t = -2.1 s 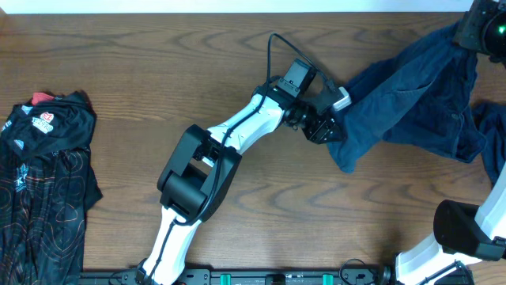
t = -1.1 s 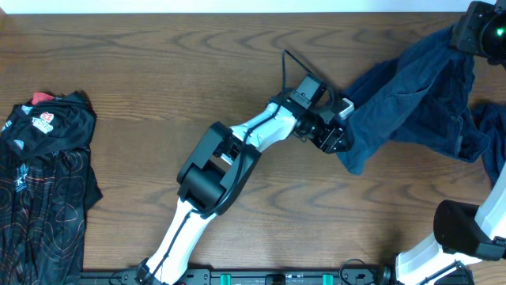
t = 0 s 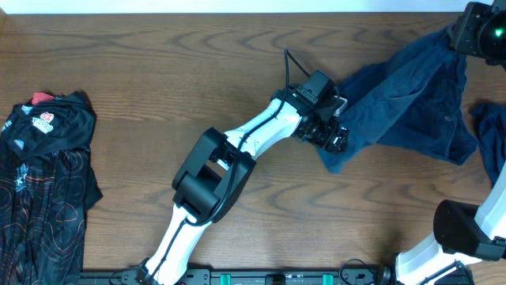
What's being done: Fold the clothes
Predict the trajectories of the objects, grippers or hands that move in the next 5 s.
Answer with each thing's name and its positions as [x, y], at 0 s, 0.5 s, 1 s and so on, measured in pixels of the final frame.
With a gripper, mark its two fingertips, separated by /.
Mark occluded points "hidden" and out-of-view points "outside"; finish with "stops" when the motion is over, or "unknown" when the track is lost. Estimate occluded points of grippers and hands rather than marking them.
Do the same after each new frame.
dark blue shorts: [403, 105] [349, 120] [318, 122] stops
robot's left gripper: [317, 137]/[343, 150] [242, 130]/[271, 131] [232, 131]/[264, 131] [222, 114]/[257, 110] [220, 121]/[255, 117] [219, 127]/[252, 122] [218, 128]/[252, 124] [218, 134]/[250, 130] [221, 149]/[250, 143] [228, 134]/[249, 126] [232, 136]/[248, 127]
robot's right gripper: [452, 27]/[455, 27] [449, 26]/[452, 27] [434, 27]/[461, 32] [399, 54]/[427, 59] [377, 88]/[415, 95] [374, 104]/[409, 110] [385, 105]/[399, 108] [392, 105]/[392, 105] [394, 102]/[394, 102] stops

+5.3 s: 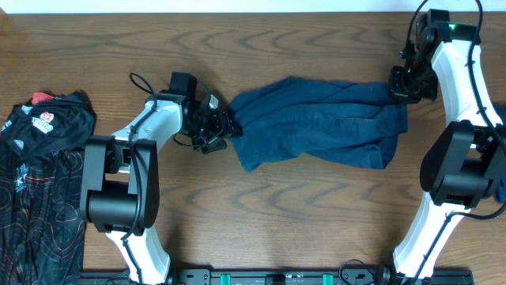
dark blue shorts: [319, 123] [321, 121] [323, 120] [320, 109] [311, 78] [295, 66] [297, 95] [306, 119] [313, 107] [318, 115] [324, 124]
robot's left gripper: [227, 145]/[242, 135] [241, 151]/[257, 143] [250, 137]/[251, 137] [240, 88]/[240, 88] [202, 29]/[203, 29] [152, 31]/[153, 31] [105, 60]/[106, 60] [186, 12]/[187, 12] [219, 46]/[220, 46] [229, 74]/[230, 74] [261, 93]/[262, 94]
robot's right gripper: [397, 102]/[397, 102] [397, 102]/[397, 102] [397, 103]/[397, 103] [418, 61]/[418, 61] [443, 21]/[443, 21] [487, 2]/[487, 2] outside [448, 24]/[448, 24] [412, 49]/[412, 49] [423, 58]/[423, 58] [426, 58]/[426, 58]

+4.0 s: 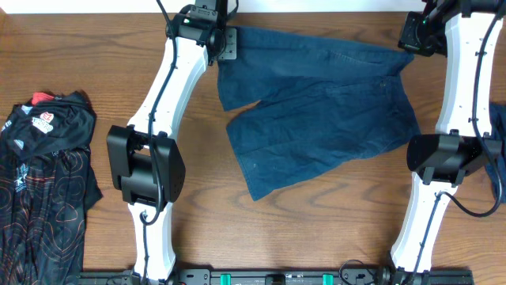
dark blue shorts: [313, 106] [319, 115] [324, 124] [327, 129] [329, 135] [328, 146] [322, 150] [321, 153] [323, 152] [327, 153] [333, 154]
robot's left gripper: [219, 46]/[220, 46] [232, 78]/[233, 78] [260, 92]/[261, 93] [252, 111]/[253, 111] [255, 150]/[256, 150] [260, 175]/[261, 175] [235, 155]/[236, 155] [254, 176]/[255, 176] [250, 207]/[284, 226] [257, 218]/[274, 228] [242, 193]/[270, 205]
robot's right gripper: [412, 49]/[412, 49] [424, 58]/[424, 58] [427, 58]/[427, 58] [432, 88]/[432, 88] [415, 142]/[415, 142] [417, 146]/[417, 146] [423, 132]/[423, 132] [423, 131]/[423, 131] [423, 131]/[423, 131] [430, 132]/[430, 132] [424, 120]/[456, 145]

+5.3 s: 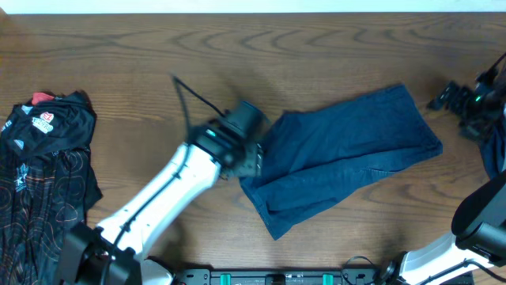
dark blue shorts: [334, 154] [335, 154] [336, 149] [338, 145] [340, 142] [343, 135] [345, 128] [352, 129] [368, 131] [339, 120] [303, 108]
robot's left gripper: [226, 162]/[256, 164] [251, 200]/[280, 202] [251, 171]/[263, 168] [228, 141]/[248, 135] [245, 159]/[269, 155] [259, 134]/[280, 129] [229, 116]/[253, 104] [253, 135]/[278, 126] [298, 146]/[301, 144] [269, 130]/[269, 130] [235, 121]/[235, 120]
robot's right gripper: [431, 104]/[462, 129] [443, 75]/[478, 99] [432, 83]/[470, 106] [426, 81]/[465, 102] [424, 83]/[463, 103] [424, 84]/[463, 105] [423, 87]/[462, 108] [422, 86]/[460, 107] [419, 88]/[458, 109] [418, 88]/[457, 108] [399, 98]/[401, 99]

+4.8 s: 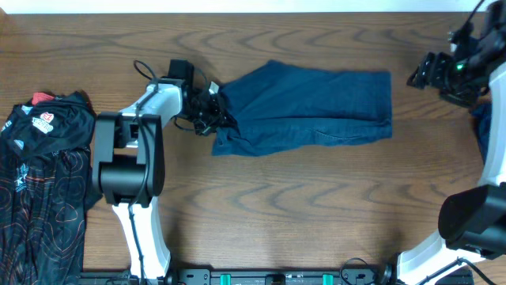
dark blue shorts: [304, 108] [302, 109] [310, 109] [316, 110] [318, 111] [319, 112] [323, 114] [330, 117] [329, 117] [311, 111] [289, 112]
robot's left gripper: [236, 124]/[236, 123] [233, 123]/[234, 122] [247, 101]/[247, 101] [297, 97]/[298, 97] [324, 113]/[324, 113] [332, 116]/[333, 116] [333, 120]/[334, 120] [343, 144]/[344, 144] [346, 142]/[346, 143] [273, 113]/[274, 113] [221, 109]/[222, 109]
robot's right gripper: [410, 83]/[434, 94] [372, 115]/[372, 115] [361, 120]/[361, 120] [353, 122]/[353, 122] [349, 123]/[349, 123] [351, 126]/[351, 126] [368, 79]/[377, 81] [399, 40]/[410, 42] [401, 40]/[409, 41] [396, 53]/[402, 54] [391, 54]/[397, 55]

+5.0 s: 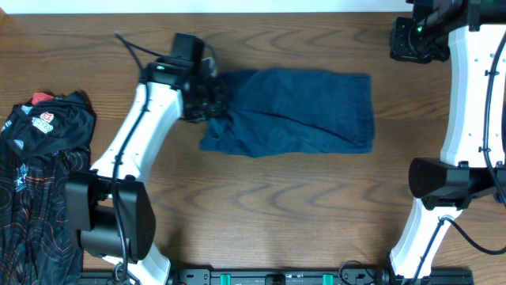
dark blue shorts: [289, 112] [259, 116] [262, 112] [264, 108] [289, 110] [299, 109] [304, 108] [304, 108] [304, 108] [304, 108] [308, 107]
robot's left gripper: [221, 109]/[222, 109] [193, 119]/[193, 118] [210, 101]/[211, 101] [238, 83]/[239, 83] [287, 95]/[288, 95] [317, 105]/[341, 107] [315, 104]/[350, 109] [291, 56]/[329, 61] [236, 103]/[271, 103] [252, 97]/[285, 96] [280, 97]/[281, 97]
robot's right gripper: [391, 54]/[397, 55] [380, 55]/[387, 56] [379, 56]/[386, 56] [373, 59]/[379, 60] [371, 61]/[377, 61] [370, 64]/[376, 64] [370, 70]/[376, 70] [371, 70]/[377, 70] [372, 70]/[378, 70] [372, 70]/[379, 70] [367, 71]/[373, 71]

